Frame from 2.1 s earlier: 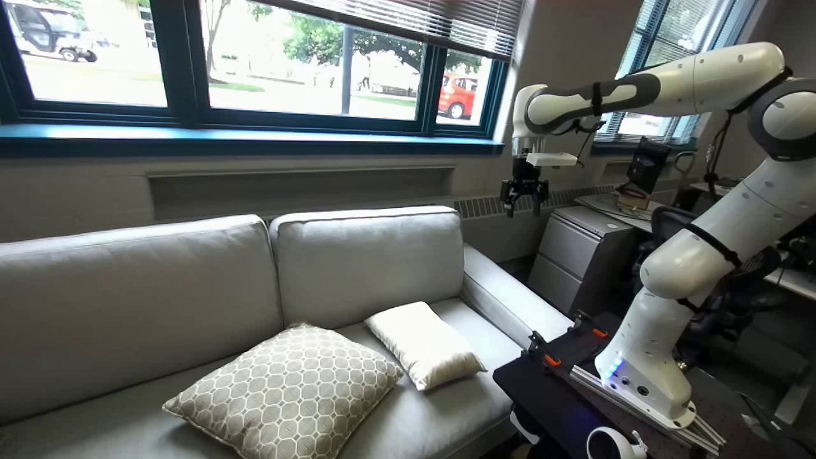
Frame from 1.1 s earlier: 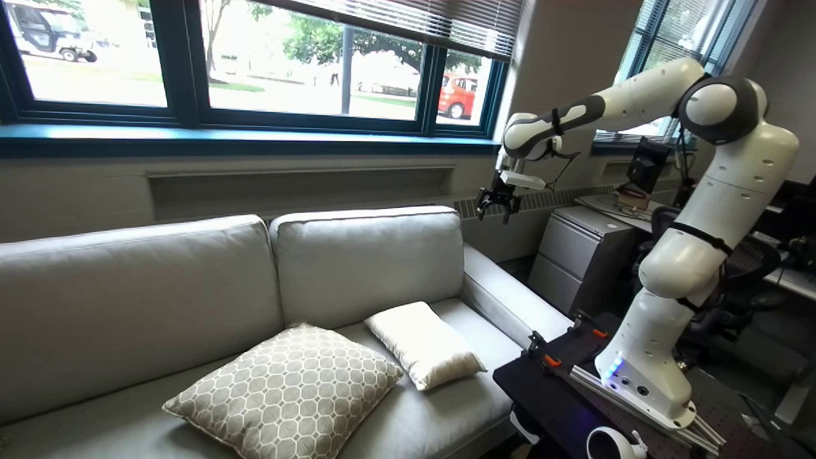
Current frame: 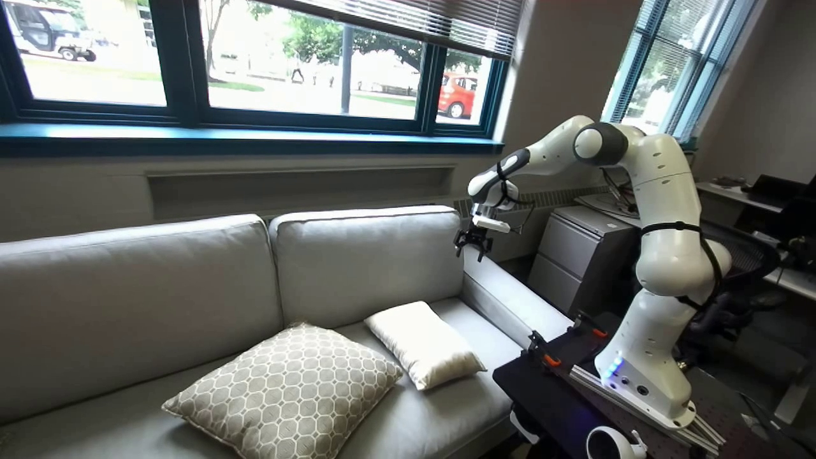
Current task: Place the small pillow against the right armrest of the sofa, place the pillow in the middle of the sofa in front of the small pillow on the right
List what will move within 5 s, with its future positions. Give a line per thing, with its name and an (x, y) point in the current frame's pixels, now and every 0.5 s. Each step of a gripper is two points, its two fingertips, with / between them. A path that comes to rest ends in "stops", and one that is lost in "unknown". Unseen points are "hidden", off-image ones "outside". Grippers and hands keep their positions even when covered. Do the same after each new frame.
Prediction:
small white pillow: (423, 344) (423, 344) (423, 344) (423, 344) (423, 346) (423, 348) (421, 349) (420, 347) (421, 336) (422, 320) (428, 310)
gripper: (479, 261)/(459, 257) (477, 265)/(458, 262) (463, 292)/(448, 288) (459, 320)/(445, 315) (453, 332)/(439, 325) (452, 340)/(438, 333) (446, 342)/(439, 339) (440, 339)/(439, 339) (439, 324)/(438, 324) (439, 300)/(438, 300) (440, 284)/(439, 284)

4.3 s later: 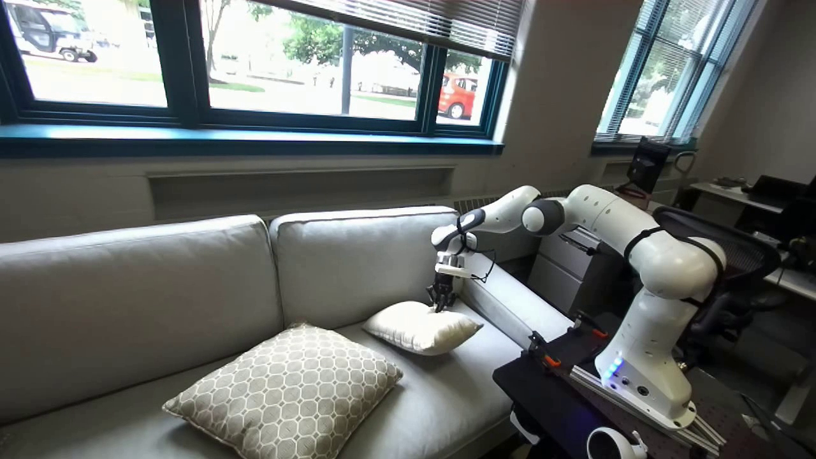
small white pillow: (422, 328) (422, 312) (435, 309) (473, 309) (504, 301) (501, 285) (480, 267) (474, 271) (460, 292) (459, 297) (462, 286)
gripper: (439, 312)/(438, 312) (439, 289)/(437, 289) (448, 283)/(446, 283) (479, 287)/(478, 286) (519, 278)/(518, 277) (518, 262)/(517, 261) (491, 243)/(490, 242) (485, 241)/(484, 240) (470, 270)/(470, 269) (472, 276)/(471, 275) (474, 261)/(474, 260)

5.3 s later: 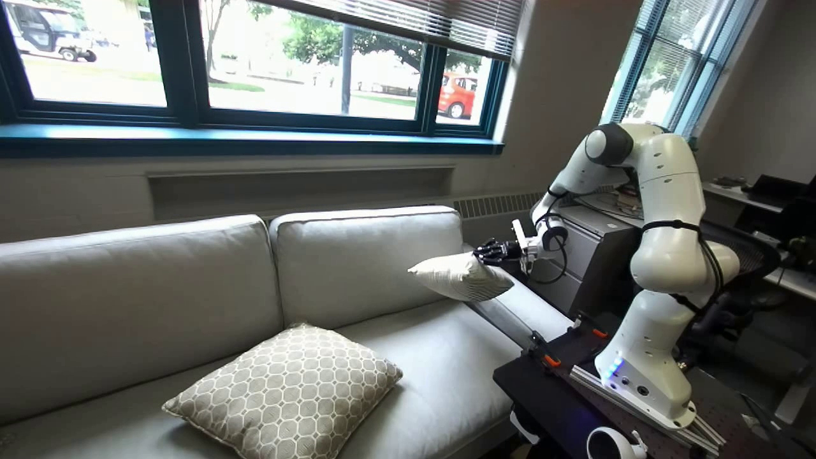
small white pillow: (462, 277) (472, 297) (482, 303) (482, 296) (478, 287) (474, 290) (481, 292) (478, 293) (470, 294) stops
gripper: (472, 255)/(472, 254) (478, 266)/(478, 265) (492, 277)/(492, 276) (487, 267)/(487, 267) (485, 262)/(485, 261) (479, 267)/(479, 267) (491, 281)/(491, 281) (514, 287)/(514, 286) (535, 298)/(537, 291) (508, 278)/(506, 265) (453, 268)/(445, 253)

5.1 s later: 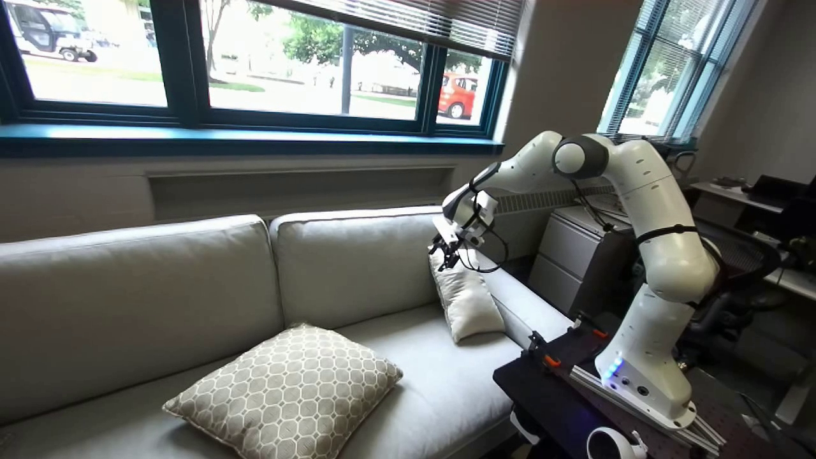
gripper: (439, 269)/(430, 254) (424, 294)/(408, 283) (436, 295)/(418, 290) (444, 297)/(427, 293) (445, 295)/(428, 290) (451, 300)/(433, 298) (464, 289)/(446, 291) (459, 292)/(441, 293) (448, 290)/(430, 291) (454, 283)/(435, 285) (461, 282)/(449, 284)

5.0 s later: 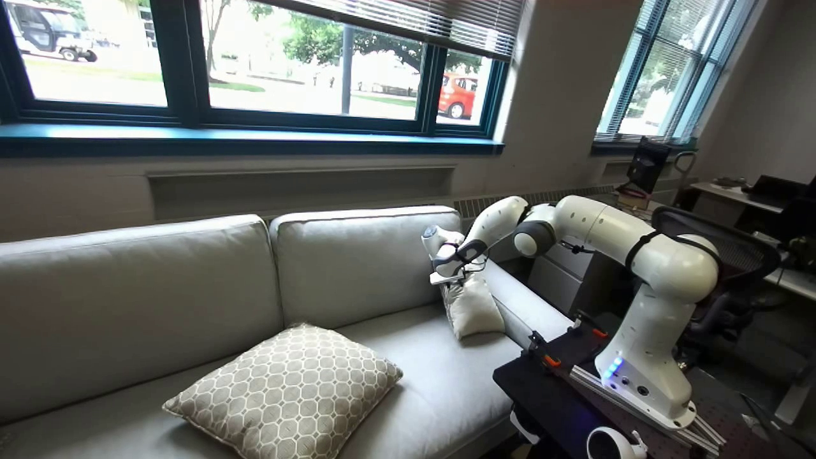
small white pillow: (468, 295) (467, 297) (454, 300) (446, 300) (454, 300) (479, 303) (469, 291) (463, 282) (472, 284) (481, 289) (474, 296)
gripper: (461, 282)/(449, 284) (452, 287)/(450, 287) (436, 293)/(435, 293) (426, 285)/(424, 285) (454, 286)/(452, 285) (499, 292)/(497, 291) (501, 281)/(500, 280) (479, 261)/(478, 259) (489, 252)/(489, 251) (487, 260)/(486, 259) (482, 273)/(481, 272)

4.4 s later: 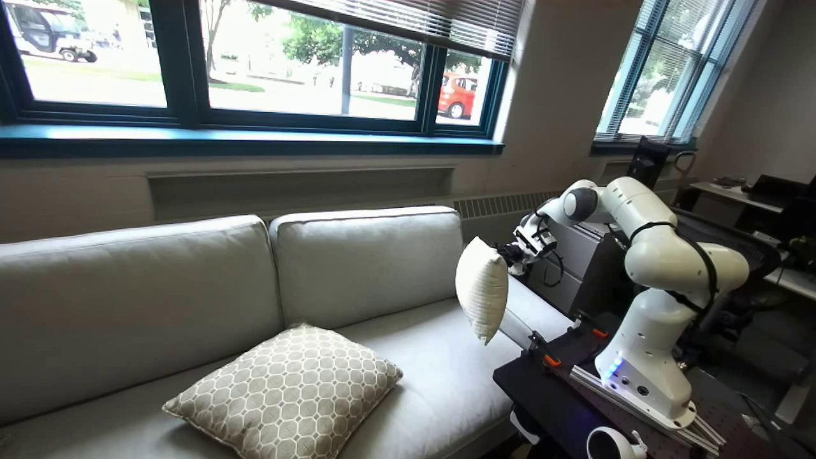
small white pillow: (482, 288) (476, 295) (469, 301) (463, 298) (481, 304) (502, 306) (497, 307) (497, 303) (514, 296) (529, 296) (515, 301)
gripper: (490, 256)/(489, 255) (483, 272)/(482, 270) (475, 274)/(474, 273) (470, 273)/(468, 272) (484, 276)/(482, 276) (505, 279)/(504, 278) (501, 281)/(500, 281) (494, 278)/(493, 278) (522, 276)/(521, 276) (544, 282)/(533, 277) (538, 276)/(522, 267)

